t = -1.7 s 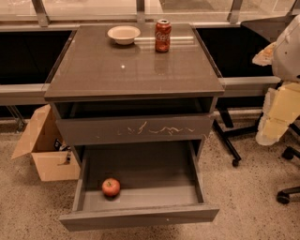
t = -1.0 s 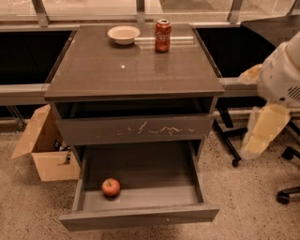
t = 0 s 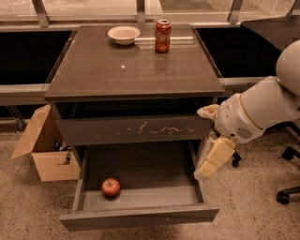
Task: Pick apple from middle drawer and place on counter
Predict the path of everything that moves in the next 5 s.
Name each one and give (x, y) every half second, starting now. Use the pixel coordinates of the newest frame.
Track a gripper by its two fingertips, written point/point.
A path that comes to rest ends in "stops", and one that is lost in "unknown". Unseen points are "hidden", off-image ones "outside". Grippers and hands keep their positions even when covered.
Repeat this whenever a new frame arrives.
robot gripper with yellow fingers: (200, 178)/(198, 112) (187, 184)/(181, 123) (174, 191)/(165, 133) (163, 196)/(152, 143) (157, 199)/(146, 149) (154, 197)/(143, 151) (147, 195)/(139, 153) (141, 193)/(137, 154) (137, 193)/(134, 153) (131, 193)/(131, 154) (122, 194)/(125, 155)

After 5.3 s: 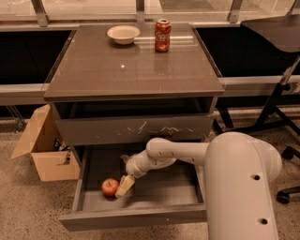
red apple: (111, 187) (111, 187) (111, 187) (110, 185) (112, 181) (117, 176) (119, 173) (115, 178) stops
robot gripper with yellow fingers: (118, 196)/(121, 157) (113, 198)/(116, 159) (109, 198)/(112, 163) (107, 196)/(108, 171) (110, 192)/(108, 171) (116, 188)/(111, 166) (118, 186)/(112, 164) (115, 189)/(109, 170) (114, 190)/(107, 172) (114, 190)/(107, 172) (119, 195)/(108, 167)

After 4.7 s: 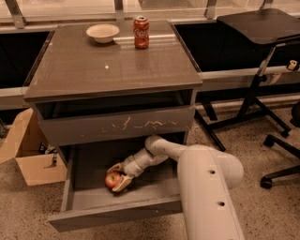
robot gripper with yellow fingers: (114, 190)/(107, 172) (122, 197)/(108, 164) (126, 200)/(111, 161) (129, 201)/(116, 160) (131, 202)/(120, 158) (133, 200)/(123, 156) (140, 197)/(132, 149) (146, 194)/(142, 142) (150, 192)/(149, 140) (155, 190)/(157, 137) (164, 186)/(171, 133)

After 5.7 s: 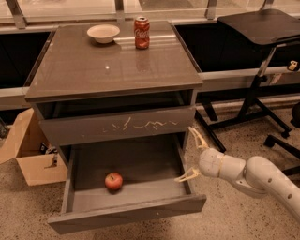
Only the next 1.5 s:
robot gripper with yellow fingers: (175, 180)/(189, 127) (188, 161)/(204, 110) (200, 143)/(220, 93) (208, 132)/(231, 82)

